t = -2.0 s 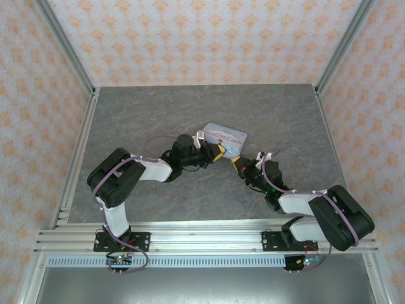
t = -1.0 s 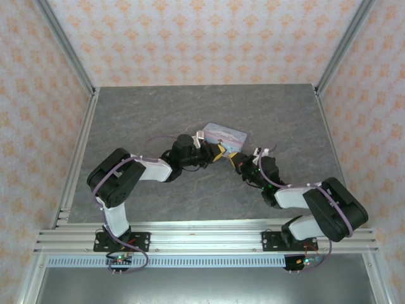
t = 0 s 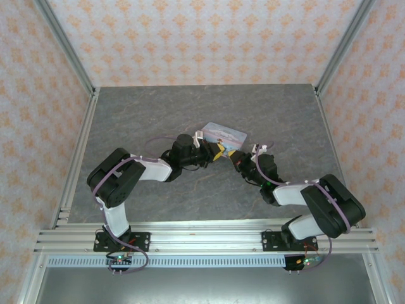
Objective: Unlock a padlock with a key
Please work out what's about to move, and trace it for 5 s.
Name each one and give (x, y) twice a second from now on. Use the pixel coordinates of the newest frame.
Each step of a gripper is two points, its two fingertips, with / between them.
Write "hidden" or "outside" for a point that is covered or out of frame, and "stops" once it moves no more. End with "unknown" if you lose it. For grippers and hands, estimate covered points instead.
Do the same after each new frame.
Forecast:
light blue cartoon tin box: (223, 140) (222, 139) (220, 138) (218, 138) (214, 137) (211, 138) (211, 139) (209, 137) (208, 137) (211, 140) (214, 142)
small teal padlock: (220, 148) (219, 146) (218, 144) (216, 143) (214, 142) (213, 141) (213, 141) (211, 141) (210, 141) (212, 147) (213, 151)
small metal key on a ring: (227, 151) (226, 150) (225, 148) (223, 146) (221, 145) (220, 144) (220, 144) (218, 143) (217, 143) (218, 149) (218, 154)
robot's left gripper: (225, 152)/(226, 152) (224, 150)/(225, 150) (224, 148)/(224, 148) (222, 147)/(222, 147) (220, 146)/(221, 145) (219, 145)/(220, 145) (219, 145)/(219, 145) (217, 143)/(217, 143) (217, 144)/(218, 144) (218, 153)/(218, 152) (217, 156)/(217, 156)
robot's right gripper: (226, 155)/(226, 155) (224, 152)/(224, 152) (224, 150)/(224, 150) (222, 149)/(222, 149) (220, 147)/(220, 147) (220, 146)/(220, 146) (219, 146)/(219, 146) (216, 144)/(216, 144) (215, 143)/(215, 143) (214, 142)/(218, 150) (222, 153)/(229, 157)

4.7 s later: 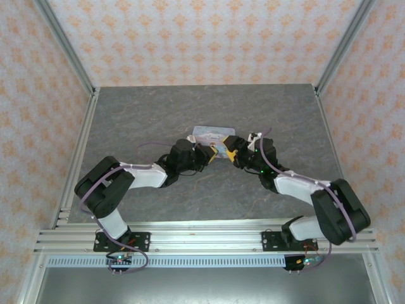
light blue cartoon tin box: (213, 142) (214, 142) (214, 142) (214, 142) (214, 142) (213, 141) (210, 143) (205, 145) (200, 144) (197, 141) (196, 140)
small teal padlock: (213, 151) (213, 151) (213, 152) (212, 152) (211, 152) (210, 152) (208, 155) (205, 160) stops
small metal key on a ring: (218, 153) (218, 154) (218, 155) (217, 156) (216, 156) (215, 156) (213, 159) (210, 164) (207, 166) stops
robot's left gripper: (218, 155)/(218, 154) (216, 157)/(217, 157) (217, 156)/(217, 156) (217, 156)/(218, 156) (217, 156)/(218, 156) (216, 155)/(216, 154) (215, 157)/(215, 157) (209, 167)/(209, 166) (201, 170)/(210, 164) (189, 162)/(204, 155) (175, 146)/(193, 138)
robot's right gripper: (219, 144)/(225, 151) (221, 158)/(228, 159) (216, 162)/(223, 157) (216, 163)/(222, 158) (215, 162)/(221, 158) (214, 158)/(215, 158) (209, 165)/(219, 161) (207, 166)/(217, 166) (209, 153)/(218, 155) (205, 142)/(214, 144) (209, 154)/(216, 154)

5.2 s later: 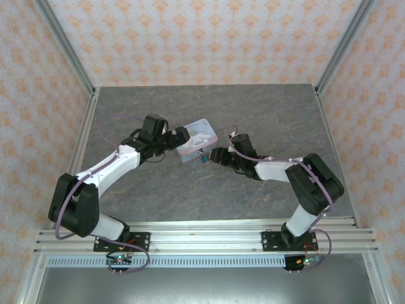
small teal padlock: (204, 158) (204, 158) (205, 158) (206, 157) (206, 158) (207, 158) (208, 156) (208, 153) (209, 150) (210, 148) (211, 145)
small metal key on a ring: (206, 163) (206, 163) (207, 163) (208, 163) (208, 163) (208, 163) (207, 161) (206, 158) (206, 156) (207, 154) (207, 152)
robot's left gripper: (171, 145)/(189, 137) (171, 147)/(188, 138) (172, 148)/(189, 138) (172, 147)/(189, 138) (168, 148)/(186, 140) (169, 152)/(189, 147) (169, 153)/(190, 148) (170, 153)/(191, 148) stops
robot's right gripper: (209, 157)/(216, 157) (202, 162)/(209, 160) (202, 162)/(208, 161) (203, 163)/(205, 162) (204, 164)/(204, 164) (205, 163)/(205, 163) (205, 162)/(205, 162) (203, 158)/(203, 158) (204, 156)/(204, 156) (205, 154)/(205, 154) (207, 151)/(207, 151)

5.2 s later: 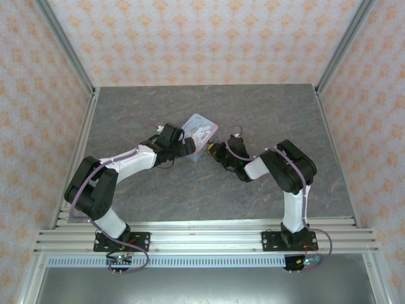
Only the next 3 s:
small teal padlock: (212, 144) (224, 152) (240, 161) (247, 165) stops
small metal key on a ring: (208, 151) (219, 158) (235, 165) (240, 165) stops
robot's left gripper: (173, 152)/(193, 147) (173, 152)/(193, 147) (167, 156)/(188, 151) (165, 155)/(186, 149) (135, 136)/(158, 129) (109, 141)/(133, 136) (116, 142)/(139, 138)
robot's right gripper: (207, 149)/(207, 149) (215, 150)/(215, 151) (233, 165)/(233, 165) (244, 166)/(252, 172) (251, 142)/(268, 152) (277, 130)/(300, 138) (278, 142)/(300, 146)

